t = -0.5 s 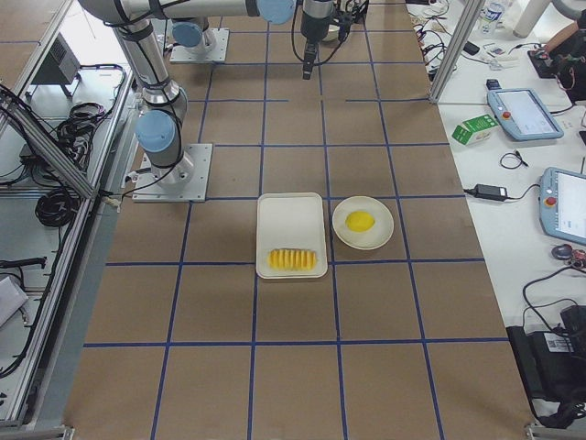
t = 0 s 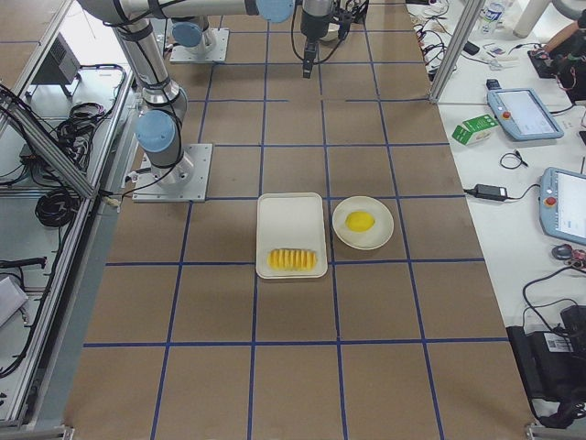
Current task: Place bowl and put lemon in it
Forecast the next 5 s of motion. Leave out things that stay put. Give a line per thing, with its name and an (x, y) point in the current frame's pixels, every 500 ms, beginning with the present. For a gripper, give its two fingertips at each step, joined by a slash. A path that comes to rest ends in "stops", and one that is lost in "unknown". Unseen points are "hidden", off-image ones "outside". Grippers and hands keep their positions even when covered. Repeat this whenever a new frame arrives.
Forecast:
yellow lemon: (360, 221) (360, 221) (360, 221) (360, 221) (360, 221) (360, 221) (360, 221) (359, 218) (358, 210) (357, 202) (354, 162)
white bowl: (327, 27) hidden hidden hidden hidden (327, 27) (327, 27) (327, 30) (327, 35) (327, 41) (324, 65)
right gripper: (306, 78)/(307, 71) (320, 98)/(320, 90) (334, 117)/(334, 109) (345, 146)/(345, 137) (354, 182)/(353, 172) (363, 218)/(362, 206) (363, 229)/(362, 216) (362, 228)/(361, 215) (361, 220)/(361, 207) (360, 211)/(360, 198) (356, 170)/(356, 159)
left gripper: outside outside outside outside outside (325, 25)/(325, 18) (325, 24)/(325, 19) (325, 25)/(325, 22) (326, 30)/(326, 28) (327, 36)/(327, 33) (324, 58)/(324, 55)

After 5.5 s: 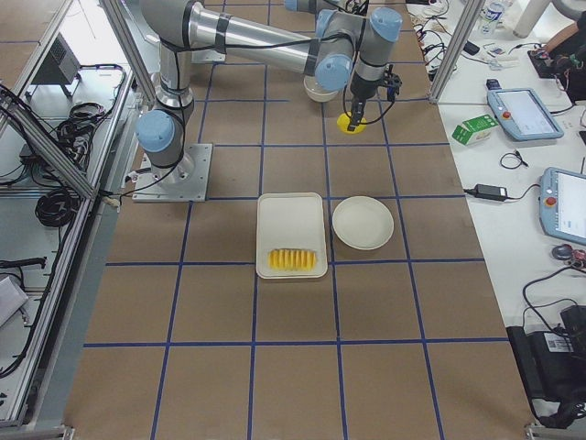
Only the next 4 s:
yellow lemon: (351, 123) (344, 105) (338, 88) (334, 77) (331, 78) (328, 83) (325, 86) stops
right gripper: (353, 130)/(353, 119) (346, 112)/(346, 102) (339, 94)/(339, 84) (334, 82)/(334, 73) (331, 84)/(331, 75) (327, 88)/(327, 80) stops
left gripper: (321, 81)/(321, 78) (324, 67)/(324, 63) (326, 54)/(326, 49) (327, 48)/(327, 42) stops

